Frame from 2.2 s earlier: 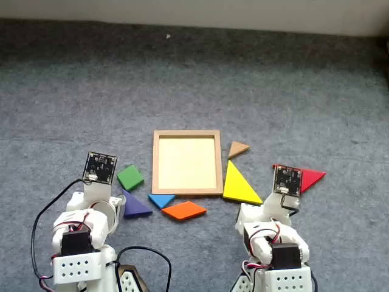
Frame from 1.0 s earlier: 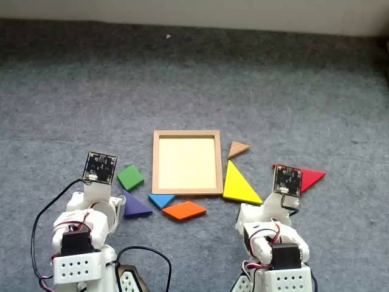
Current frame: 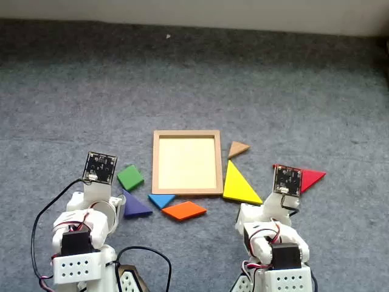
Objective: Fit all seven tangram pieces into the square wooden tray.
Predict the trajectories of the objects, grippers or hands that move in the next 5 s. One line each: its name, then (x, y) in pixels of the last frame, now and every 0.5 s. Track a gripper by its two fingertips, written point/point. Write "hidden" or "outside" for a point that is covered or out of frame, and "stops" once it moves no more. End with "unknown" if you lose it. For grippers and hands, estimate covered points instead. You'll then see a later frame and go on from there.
left gripper: (101, 205)/(111, 206) (101, 205)/(111, 206) (102, 202)/(114, 203) (102, 200)/(114, 201) (98, 200)/(109, 201) (98, 200)/(105, 201) stops
right gripper: (260, 212)/(266, 213) (260, 212)/(266, 213) (260, 212)/(266, 213) (262, 207)/(268, 208) (268, 192)/(275, 191) (273, 182)/(281, 181) (261, 186)/(270, 183) (237, 189)/(255, 181) (230, 195)/(254, 184) (231, 193)/(250, 184) (237, 184)/(254, 176)

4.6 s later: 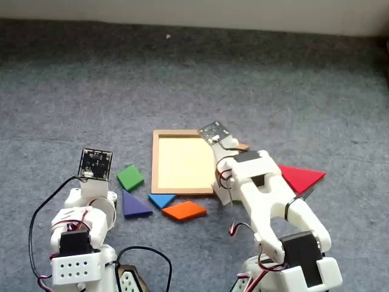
large yellow triangle: hidden hidden hidden (203, 155) (188, 147) (184, 147) (184, 146) (184, 144) stops
right gripper: (232, 192)/(250, 183) (238, 182)/(255, 175) (219, 173)/(236, 166) (199, 158)/(216, 155) (192, 155)/(213, 152) (186, 155)/(206, 148) (184, 156)/(203, 147) (189, 148)/(208, 142) (235, 132)/(254, 129) (283, 153)/(304, 154) (287, 171)/(307, 182)

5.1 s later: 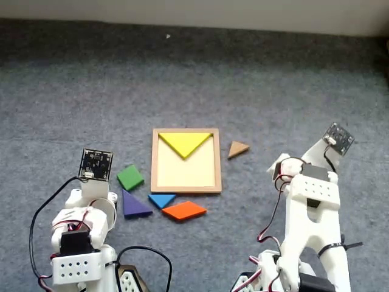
large red triangle: hidden hidden hidden (306, 169) (309, 162) (310, 160) (310, 160) (310, 160) hidden (322, 169) (322, 169)
right gripper: (286, 174)/(305, 187) (289, 173)/(304, 188) (294, 166)/(304, 186) (301, 156)/(309, 176) (305, 153)/(318, 168) (305, 144)/(321, 155) (304, 135)/(323, 140) (304, 139)/(326, 141) (306, 163)/(328, 165) (317, 170)/(338, 169) (320, 168)/(340, 169)

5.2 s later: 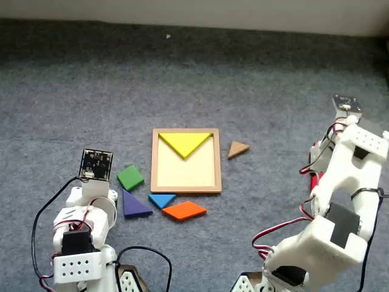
right gripper: (317, 169)/(339, 172) (310, 166)/(333, 170) (307, 169)/(331, 173) (308, 166)/(332, 169) (310, 158)/(333, 160) (307, 160)/(331, 161) (302, 165)/(327, 164) (302, 167)/(325, 166) (304, 168)/(326, 167) (308, 169)/(328, 168) (310, 185)/(329, 185)

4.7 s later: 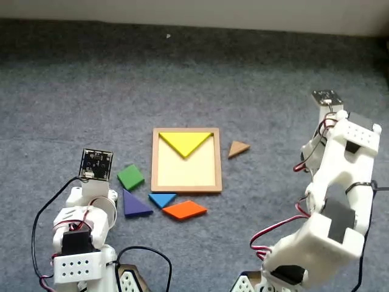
large red triangle: hidden hidden (325, 218) (324, 213) (323, 210) hidden (320, 200) (320, 200) (320, 200) (313, 205) (308, 212)
right gripper: (310, 169)/(329, 169) (310, 196)/(329, 196) (309, 213)/(328, 212) (308, 213)/(328, 213) (308, 207)/(329, 208) (306, 201)/(329, 201) (307, 202)/(331, 202) (307, 203)/(330, 202) (307, 203)/(330, 202) (303, 201)/(326, 199) (298, 203)/(321, 201)

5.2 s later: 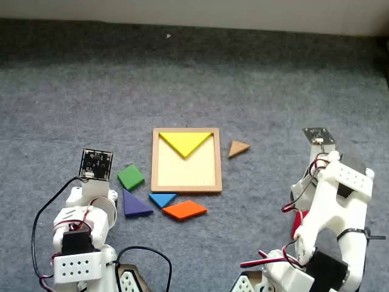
large red triangle: (307, 214) (306, 215) (305, 215) (302, 210) (298, 204) hidden (243, 179) (243, 179) (243, 179) (239, 176) (238, 164)
right gripper: (296, 205)/(320, 204) (292, 214)/(315, 216) (294, 212)/(314, 215) (290, 209)/(309, 212) (273, 200)/(291, 200) (240, 186)/(259, 183) (222, 173)/(243, 169) (225, 173)/(248, 168) (228, 182)/(251, 176) (227, 186)/(249, 179) (233, 176)/(255, 170)

